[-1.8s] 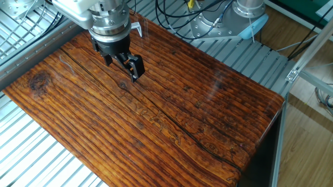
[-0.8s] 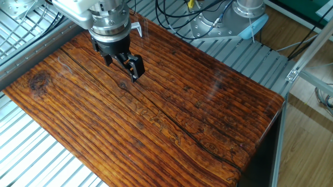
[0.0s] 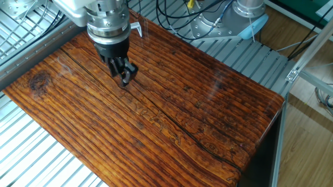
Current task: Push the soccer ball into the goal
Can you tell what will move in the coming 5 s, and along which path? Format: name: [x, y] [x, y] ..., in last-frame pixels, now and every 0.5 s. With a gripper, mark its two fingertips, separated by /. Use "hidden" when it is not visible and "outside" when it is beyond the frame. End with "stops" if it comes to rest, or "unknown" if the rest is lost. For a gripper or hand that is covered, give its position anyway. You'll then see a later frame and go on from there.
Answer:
gripper: [120, 79]/[120, 79] [120, 82]/[120, 82] [122, 82]/[122, 81] [118, 84]/[118, 83] [114, 82]/[114, 82] [114, 82]/[114, 82] [114, 80]/[114, 80] [119, 78]/[118, 78] [123, 78]/[123, 77] [128, 77]/[123, 76] [130, 92]/[129, 92]

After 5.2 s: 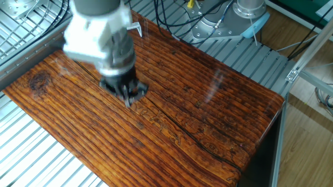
gripper: [130, 104]/[130, 104] [136, 138]/[136, 138] [138, 146]/[138, 146] [140, 159]/[140, 159] outside outside outside outside outside outside outside

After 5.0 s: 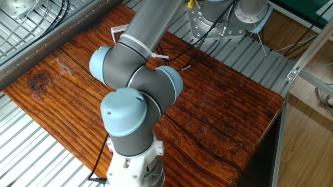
gripper: outside outside outside outside outside outside [143, 181]/[143, 181] [146, 179]/[146, 179] [138, 164]/[138, 164] [135, 149]/[135, 149] [130, 152]/[130, 152]

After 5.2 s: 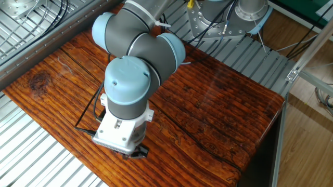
gripper: [127, 156]/[127, 156] [126, 158]/[126, 158] [126, 157]/[125, 157] [123, 157]/[122, 157] [116, 138]/[115, 138] [115, 128]/[115, 128] [122, 118]/[122, 118] [131, 114]/[131, 114] [134, 109]/[133, 109] [131, 118]/[131, 118] [141, 115]/[141, 115]

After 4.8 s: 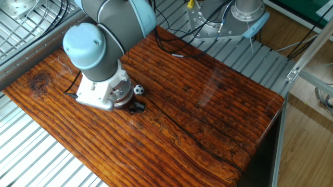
small black-and-white soccer ball: [138, 90] hidden hidden hidden hidden hidden hidden [145, 77] hidden hidden hidden
gripper: [132, 112]/[132, 112] [134, 122]/[134, 122] [143, 108]/[142, 108] [142, 100]/[142, 99] [142, 98]/[142, 98] [139, 95]/[139, 95] [139, 88]/[139, 88] [145, 87]/[145, 87] [144, 84]/[144, 84] [143, 94]/[143, 94] [138, 91]/[138, 91]

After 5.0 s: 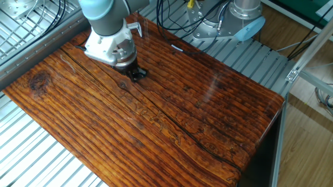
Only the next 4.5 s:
small black-and-white soccer ball: hidden hidden [140, 62] [139, 58] [138, 54] [141, 50] [141, 50] [141, 50] [141, 50] [134, 39]
gripper: [135, 80]/[135, 80] [138, 75]/[138, 75] [140, 71]/[140, 71] [141, 65]/[141, 65] [139, 58]/[139, 58] [139, 57]/[139, 57] [145, 55]/[145, 55] [147, 54]/[147, 54] [143, 51]/[143, 51] [135, 39]/[134, 39]

